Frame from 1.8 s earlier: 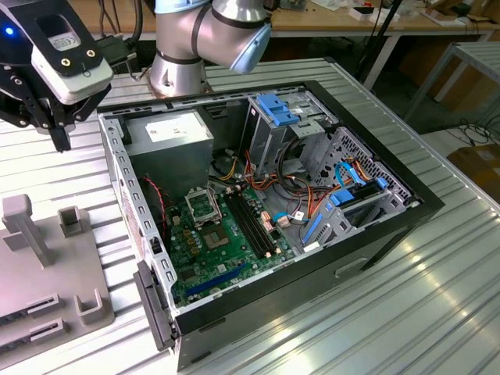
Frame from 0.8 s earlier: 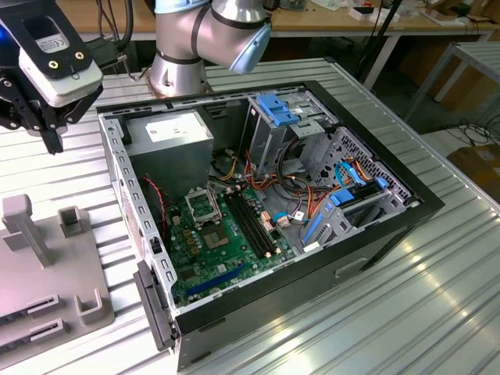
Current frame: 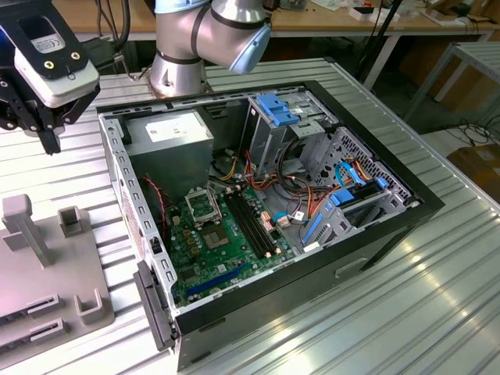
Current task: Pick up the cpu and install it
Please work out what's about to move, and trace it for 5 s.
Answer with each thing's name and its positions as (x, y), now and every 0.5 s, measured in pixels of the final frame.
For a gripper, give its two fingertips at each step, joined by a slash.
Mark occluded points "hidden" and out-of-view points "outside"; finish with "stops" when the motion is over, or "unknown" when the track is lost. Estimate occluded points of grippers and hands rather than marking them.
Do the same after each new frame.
gripper: (53, 148)/(52, 148) (44, 150)/(43, 150) (26, 153)/(26, 153) (10, 157)/(10, 157) outside outside outside outside outside outside outside

